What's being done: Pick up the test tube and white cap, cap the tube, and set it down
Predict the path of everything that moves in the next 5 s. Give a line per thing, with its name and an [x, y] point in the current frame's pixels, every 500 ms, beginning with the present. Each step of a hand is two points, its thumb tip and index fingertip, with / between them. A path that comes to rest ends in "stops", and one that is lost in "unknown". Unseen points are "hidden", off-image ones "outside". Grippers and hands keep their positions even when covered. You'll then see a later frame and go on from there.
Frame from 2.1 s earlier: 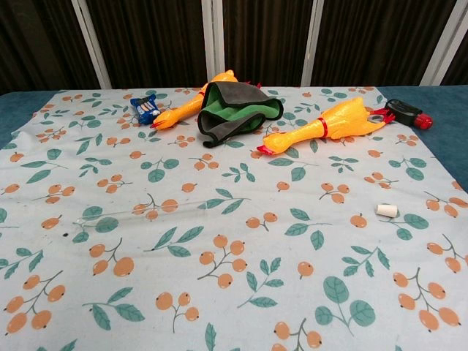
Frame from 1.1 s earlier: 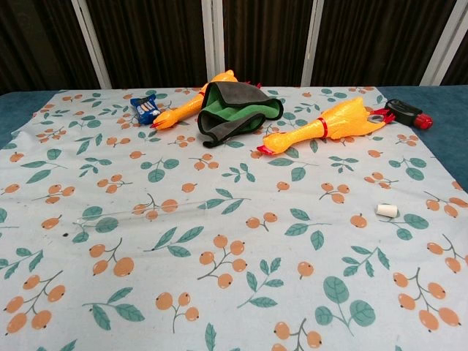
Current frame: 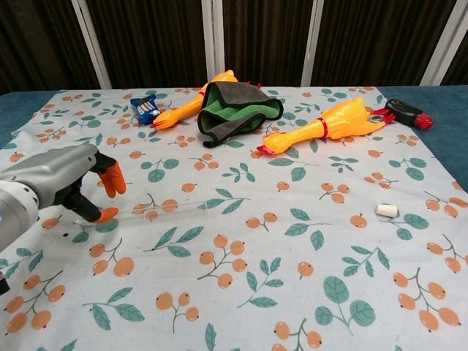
clear glass test tube: [141, 214] [141, 214] [137, 214] [137, 193] [143, 157] [147, 118] [150, 94] [154, 90] stops
left robot hand: [117, 211]/[112, 196] [133, 221]/[126, 211] [135, 223]/[124, 219] [136, 202]/[124, 197] [137, 167]/[127, 161] [140, 127]/[131, 121] [142, 103]/[135, 98] [144, 100]/[138, 95] stops
right robot hand: outside outside outside outside outside outside [401, 195]/[384, 164] [390, 207]/[378, 181] [389, 213]/[383, 191] [385, 217]/[380, 196] [388, 217]/[385, 199]

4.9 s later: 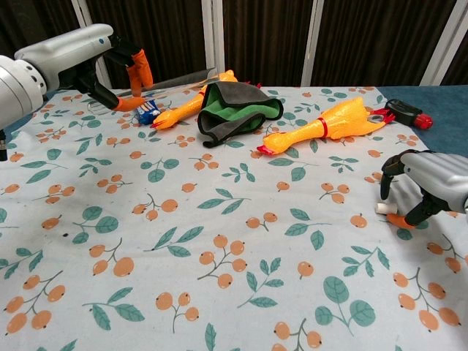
clear glass test tube: [153, 91] [154, 91] [171, 95] [212, 99] [241, 90] [244, 91] [245, 90] [244, 92] [247, 93] [253, 94] [254, 94]
white cap: [386, 208] [387, 209] [386, 189] [385, 133] [373, 75] [358, 35] [336, 41] [330, 48] [326, 54] [323, 56] [320, 59]
left robot hand: [144, 100]/[137, 95] [145, 100]/[138, 95] [161, 103]/[154, 98] [200, 109]/[193, 103] [225, 103]/[218, 98] [232, 105]/[224, 101] [233, 103]/[225, 99] [233, 105]/[224, 101] [235, 105]/[227, 101] [239, 106]/[230, 102] [241, 107]/[233, 102]
right robot hand: [388, 216]/[384, 198] [389, 218]/[389, 202] [388, 198]/[390, 183] [388, 142]/[390, 126] [377, 86]/[379, 66] [363, 46]/[363, 26] [342, 50]/[339, 30] [336, 57]/[331, 37] [332, 64]/[327, 45] [329, 66]/[324, 46] [326, 68]/[321, 48]

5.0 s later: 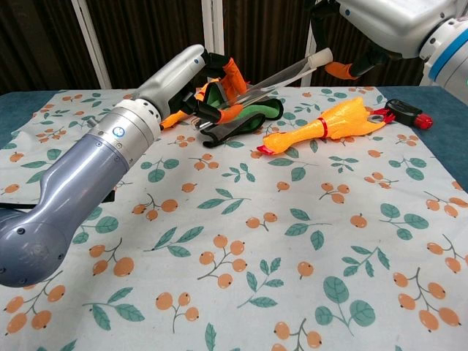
clear glass test tube: [254, 94] [253, 97] [252, 99] [252, 99] [254, 97] [254, 107] [245, 112] [237, 145] [226, 172] [207, 192] [199, 200]
white cap: [320, 59] [318, 62] [316, 65] [316, 66] [318, 66] [306, 122] [298, 129] [291, 161] [284, 187] [268, 190] [262, 192]
left robot hand: [241, 107]/[233, 102] [241, 108]/[232, 104] [242, 109]/[233, 105] [244, 109]/[235, 105] [246, 108]/[237, 104] [246, 104]/[235, 99] [238, 110]/[226, 104] [230, 143]/[220, 137] [218, 168]/[211, 162] [181, 172]/[181, 150] [118, 165]/[124, 119]
right robot hand: [326, 68]/[321, 48] [325, 71]/[319, 52] [323, 73]/[318, 55] [322, 75]/[316, 56] [321, 75]/[315, 56] [325, 81]/[285, 3] [339, 91]/[301, 18] [363, 86]/[325, 12] [369, 85]/[333, 10] [371, 93]/[333, 18] [415, 121]/[387, 35]

